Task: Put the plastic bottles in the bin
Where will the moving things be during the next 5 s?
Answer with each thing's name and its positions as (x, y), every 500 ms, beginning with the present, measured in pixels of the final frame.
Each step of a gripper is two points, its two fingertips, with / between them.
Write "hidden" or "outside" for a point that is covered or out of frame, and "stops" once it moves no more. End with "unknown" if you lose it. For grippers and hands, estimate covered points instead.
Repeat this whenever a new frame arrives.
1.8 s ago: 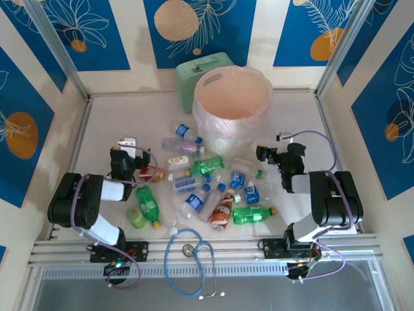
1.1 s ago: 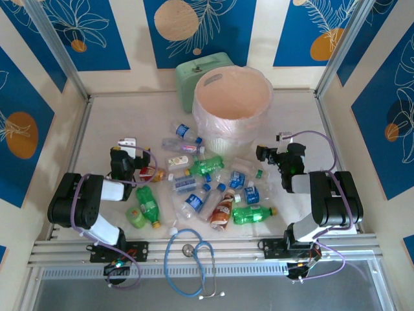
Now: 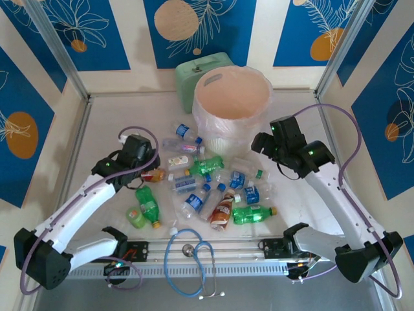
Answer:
clear unlabelled bottle with white cap: (167, 209) (167, 209) (167, 209) (169, 209) (179, 188) (200, 134) (221, 79) (224, 72) hidden hidden hidden
robot's left gripper: (135, 161)/(153, 156) (152, 195)/(172, 193) (157, 207)/(174, 203) (160, 209)/(177, 204) (163, 206)/(176, 203) (175, 131)/(190, 130) (216, 77)/(232, 79) (218, 76)/(234, 77) (216, 89)/(236, 89) (201, 82)/(222, 84) (174, 139)/(192, 145)
robot's right gripper: (261, 143)/(282, 153) (259, 145)/(280, 152) (261, 143)/(282, 151) (264, 147)/(283, 155) (265, 148)/(283, 156) (267, 150)/(286, 158) (269, 158)/(288, 168) (268, 161)/(286, 170) (269, 161)/(287, 171) (270, 174)/(290, 183) (266, 194)/(283, 205)

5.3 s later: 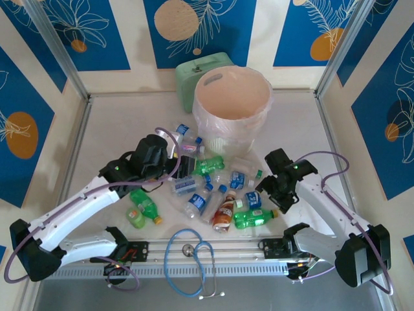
blue-label bottle with white cap: (258, 198) (258, 198) (258, 198) (258, 198) (257, 198) (258, 196) (263, 192) (265, 191) (268, 182) (269, 145) (254, 104)
robot's left gripper: (177, 156)/(193, 161) (182, 163)/(198, 169) stops
robot's right gripper: (263, 194)/(279, 207) (265, 189)/(279, 204) (265, 187)/(278, 203) (267, 185)/(278, 200) (268, 184)/(278, 198) (273, 179)/(282, 192) (276, 178)/(287, 193) (272, 181)/(283, 194) (276, 178)/(285, 189) (283, 125)/(293, 137) (264, 78)/(273, 90)

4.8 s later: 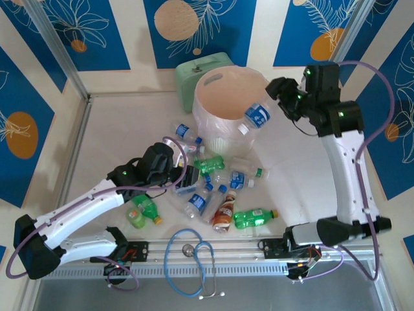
blue-label bottle with white cap: (261, 111) (242, 89) hidden hidden hidden hidden hidden hidden hidden hidden hidden
green bottle with yellow cap: (254, 218) (254, 218) (254, 218) (254, 218) (254, 218) (254, 216) (258, 210) (263, 198) (270, 165) (251, 105) (245, 101)
robot's left gripper: (182, 166)/(197, 171) (185, 164)/(200, 170) (207, 170)/(220, 182) (244, 190)/(252, 214) (252, 205)/(256, 229) (252, 207)/(254, 226) (254, 208)/(256, 222) (261, 192)/(265, 207) (261, 165)/(268, 180) (243, 100)/(256, 110) (225, 80)/(239, 84)
robot's right gripper: (271, 90)/(281, 101) (251, 66)/(262, 80) (254, 72)/(268, 88) (296, 147)/(311, 165) (294, 170)/(306, 189) (297, 170)/(306, 189) (301, 169)/(309, 188) (302, 166)/(309, 185) (293, 167)/(300, 184) (266, 175)/(278, 190) (259, 178)/(273, 191)

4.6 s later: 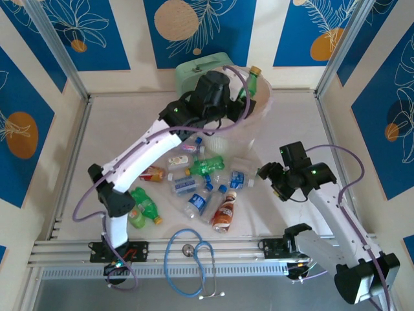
green bottle with yellow cap: (246, 92) (245, 103) (244, 114) (243, 121) (243, 121) (243, 121) (243, 121) (243, 121) (243, 121) hidden (243, 121)
brown coffee bottle: (224, 213) (224, 213) (224, 213) (224, 213) (224, 213) (224, 213) (230, 214) (231, 214) (232, 203) (228, 134) (233, 87)
robot's left gripper: (238, 93)/(251, 101) (226, 81)/(240, 85) (222, 83)/(242, 88) (162, 116)/(189, 122) (142, 146)/(166, 145) (148, 154)/(170, 151) (149, 156)/(170, 154) (150, 157)/(170, 154) (151, 157)/(171, 154) stops
robot's right gripper: (263, 176)/(276, 190) (259, 178)/(274, 191) (242, 189)/(261, 197) (227, 208)/(249, 211) (221, 209)/(241, 212) (220, 211)/(240, 215) (225, 216)/(244, 219) (225, 216)/(239, 219) (227, 212)/(240, 214) (220, 142)/(232, 145) (224, 87)/(242, 94)

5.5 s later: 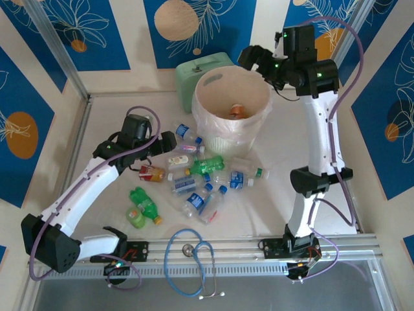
red and gold label bottle: (154, 174) (154, 174) (154, 174) (154, 174) (154, 173) (155, 172) (153, 172) (155, 171) (155, 171) (155, 157) (171, 133)
robot's left gripper: (150, 147)/(171, 141) (146, 159)/(166, 154) (138, 173)/(157, 163) (141, 177)/(157, 164) (143, 172)/(158, 158) (143, 171)/(158, 157) (140, 172)/(156, 158) (141, 175)/(156, 163) (144, 170)/(155, 162) (144, 156)/(155, 147) (165, 130)/(173, 122)
robot's right gripper: (243, 61)/(265, 74) (247, 125)/(271, 132) (246, 159)/(269, 164) (243, 166)/(266, 170) (242, 166)/(264, 171) (242, 167)/(264, 172) (243, 167)/(265, 173) (242, 168)/(264, 173) (240, 170)/(261, 174) (221, 173)/(242, 173) (182, 151)/(204, 147)

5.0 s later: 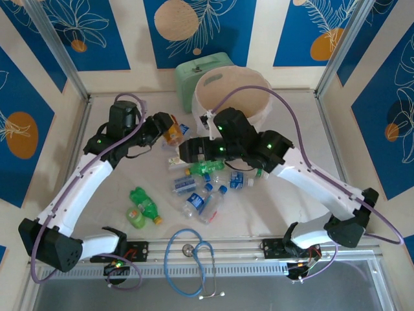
red and gold label bottle: (171, 133) (183, 126) (195, 116) (210, 99) (229, 83) (224, 101) (215, 117) stops
green bottle with yellow cap: (145, 204) (145, 204) (145, 204) (145, 204) (145, 204) (145, 204) (145, 204) (145, 205) (149, 204) (151, 203) (153, 173)
robot's left gripper: (164, 130)/(173, 122) (182, 120)/(188, 112) (188, 116)/(193, 108) (184, 101)/(194, 89) (148, 122)/(167, 111) (130, 166)/(152, 155) (122, 190)/(143, 179) (129, 194)/(147, 183) (134, 195)/(149, 187) (137, 194)/(149, 186) (137, 161)/(149, 152)
robot's right gripper: (182, 151)/(204, 147) (178, 139)/(198, 137) (182, 133)/(195, 133) (186, 123)/(198, 123) (222, 86)/(234, 89) (223, 84)/(244, 90) (212, 90)/(235, 90) (209, 128)/(232, 124) (216, 137)/(238, 135) (218, 139)/(240, 138) (201, 149)/(223, 146)

